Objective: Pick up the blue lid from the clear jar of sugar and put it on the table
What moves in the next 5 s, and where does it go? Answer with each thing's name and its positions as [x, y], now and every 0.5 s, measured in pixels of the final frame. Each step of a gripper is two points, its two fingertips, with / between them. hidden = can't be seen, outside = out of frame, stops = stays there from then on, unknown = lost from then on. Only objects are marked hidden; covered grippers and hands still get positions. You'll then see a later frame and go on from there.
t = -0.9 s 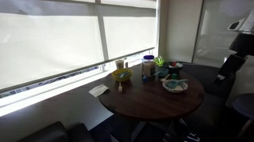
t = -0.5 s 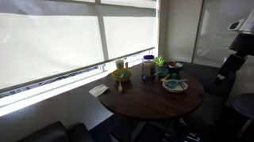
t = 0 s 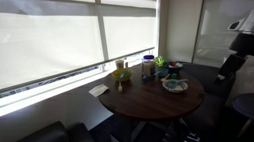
gripper: [223, 80]/[216, 84] [217, 70]/[207, 72] [214, 56]/[206, 56] [215, 54]/[213, 54] [214, 54]/[212, 54] [206, 49]/[204, 49] [189, 41]/[189, 44] [179, 39]/[181, 42] [180, 39]/[181, 42] [167, 46]/[167, 49] [157, 51]/[158, 55]

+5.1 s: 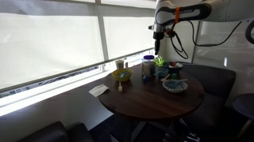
blue jar lid: [149, 57] [149, 57] [149, 57] [149, 57] [149, 57] [148, 57] [147, 56] [139, 56] [130, 62] [125, 67] [119, 74]
gripper: [156, 51]/[157, 55] [150, 50]/[151, 54] [151, 50]/[151, 54] [151, 53]/[148, 56] [151, 59]/[147, 62] [149, 59]/[148, 60] [148, 59]/[147, 59] [140, 58]/[140, 59] [130, 66]/[130, 67] [130, 69]/[131, 69] [121, 86]/[122, 87]

